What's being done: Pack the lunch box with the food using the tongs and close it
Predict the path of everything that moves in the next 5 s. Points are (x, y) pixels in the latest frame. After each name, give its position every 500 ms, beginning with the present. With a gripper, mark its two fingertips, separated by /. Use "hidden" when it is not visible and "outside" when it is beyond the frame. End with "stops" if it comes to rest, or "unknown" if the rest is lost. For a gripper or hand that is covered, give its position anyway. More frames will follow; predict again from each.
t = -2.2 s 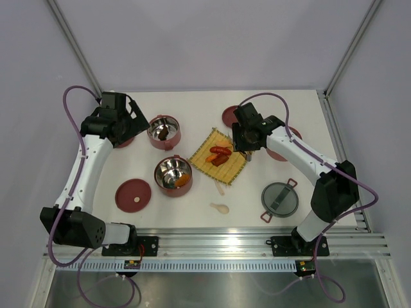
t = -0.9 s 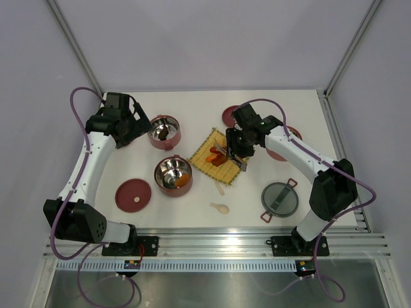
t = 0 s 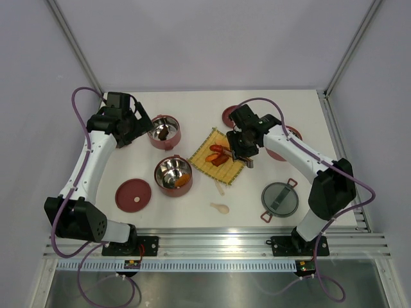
metal tongs: (236, 157) (235, 155) (234, 155) (232, 148) (218, 158) (205, 171) (201, 169) (215, 155) (226, 156) (227, 163) (227, 167)
red sausage: (220, 150) (219, 147) (218, 146) (217, 140) (193, 150) (178, 167) (174, 181) (172, 185) stops
robot's right gripper: (234, 160)/(244, 158) (232, 158)/(242, 154) (232, 159)/(238, 156) (233, 153)/(238, 150) (229, 155)/(234, 153) (203, 175)/(207, 171) (199, 178)/(204, 174) (215, 149)/(218, 148) (222, 159)/(235, 156) (223, 166)/(235, 164) (224, 170)/(236, 168)

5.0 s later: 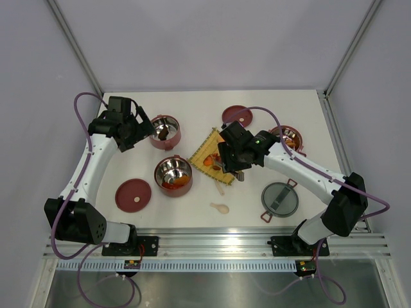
metal tongs: (227, 167) (228, 168) (228, 170) (229, 170) (229, 169) (229, 169) (232, 167) (230, 164) (223, 164) (215, 166) (197, 172)
brown meat piece: (219, 162) (219, 162) (219, 161) (219, 160) (220, 160) (219, 160) (221, 157) (216, 152) (205, 150) (196, 152) (175, 161)
robot's right gripper: (224, 170)/(236, 168) (225, 172)/(236, 170) (225, 175)/(235, 173) (227, 175)/(235, 173) (226, 175)/(236, 173) (227, 175)/(235, 173) (231, 173)/(237, 171) (229, 168)/(236, 167) (222, 168)/(229, 166) (214, 166)/(220, 164) (195, 176)/(201, 172)

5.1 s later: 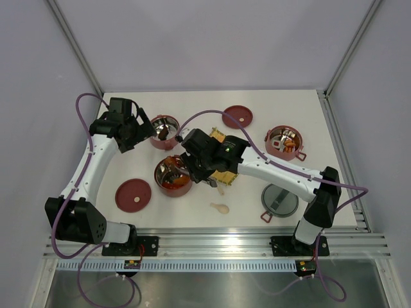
metal tongs: (193, 174) (193, 175) (193, 175) (195, 174) (210, 159) (219, 163) (219, 165) (218, 167) stops
brown meat piece: (170, 163) (170, 170) (171, 177) stops
robot's right gripper: (193, 178)/(199, 173) (193, 179)/(198, 174) (192, 182)/(199, 176) (191, 180)/(198, 174) (211, 160)/(215, 158) (214, 164)/(228, 161) (214, 169)/(228, 166) (214, 170)/(227, 166) (215, 172)/(228, 169) (213, 176)/(227, 172) (218, 175)/(227, 173)

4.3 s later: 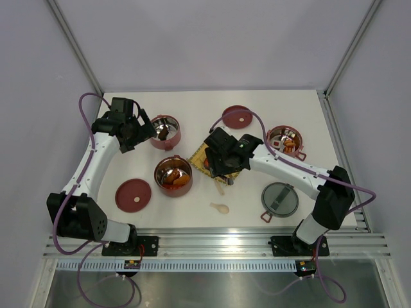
metal tongs: (218, 169) (220, 169) (221, 168) (222, 168) (220, 169) (218, 168) (217, 163) (202, 167) (199, 175) (200, 175) (223, 155)
orange chicken wing: (209, 161) (210, 160) (211, 158) (211, 157) hidden hidden (207, 151) (182, 153) (177, 166) (173, 176) (173, 177)
robot's right gripper: (214, 174)/(228, 171) (215, 175)/(226, 173) (220, 175)/(229, 173) (218, 174)/(232, 171) (217, 175)/(229, 172) (216, 172)/(223, 170) (216, 165)/(224, 163) (201, 170)/(208, 166) (196, 182)/(204, 175) (196, 178)/(204, 172) (224, 157)/(232, 154)

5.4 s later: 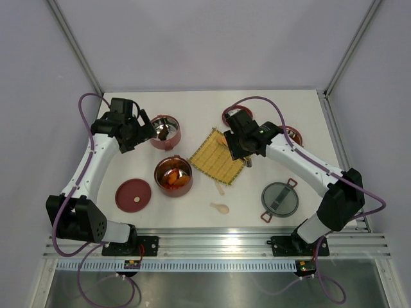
metal tongs: (236, 153) (236, 151) (236, 150) (235, 152) (234, 154) (233, 150) (231, 147) (230, 148) (228, 149) (229, 147) (229, 143)
light orange salmon slice: (224, 143) (224, 143) (224, 143) (224, 143) (222, 143) (222, 142) (221, 141) (220, 141) (220, 142) (221, 140) (220, 136)
robot's right gripper: (234, 155)/(242, 152) (232, 157)/(242, 153) (231, 155)/(241, 151) (231, 157)/(241, 153) (230, 158)/(240, 154) (230, 156)/(240, 151) (229, 150)/(240, 145) (225, 153)/(235, 149) (227, 154)/(235, 150) (229, 151)/(235, 149) (229, 147)/(236, 145)

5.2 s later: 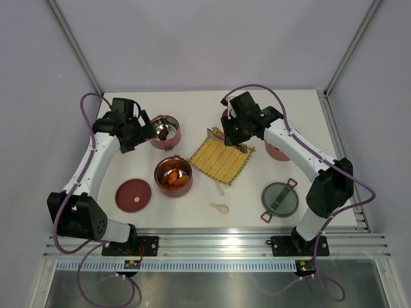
metal tongs: (228, 141) (198, 133) (181, 129) (179, 131) (183, 127) (218, 119) (284, 125) (295, 107) (292, 101) (275, 113) (267, 120)
light orange salmon slice: (219, 133) (185, 126) (166, 124) (166, 132) stops
robot's left gripper: (134, 148)/(155, 137) (129, 147)/(150, 135) stops
robot's right gripper: (226, 144)/(232, 141) (195, 134)/(200, 131) (181, 131)/(186, 128) (177, 134)/(185, 131) (182, 131)/(185, 130) (218, 120)/(222, 119) (291, 130)/(295, 131) (294, 110)/(298, 112) (285, 100)/(288, 102) (270, 113)/(273, 114) (260, 117)/(273, 123)

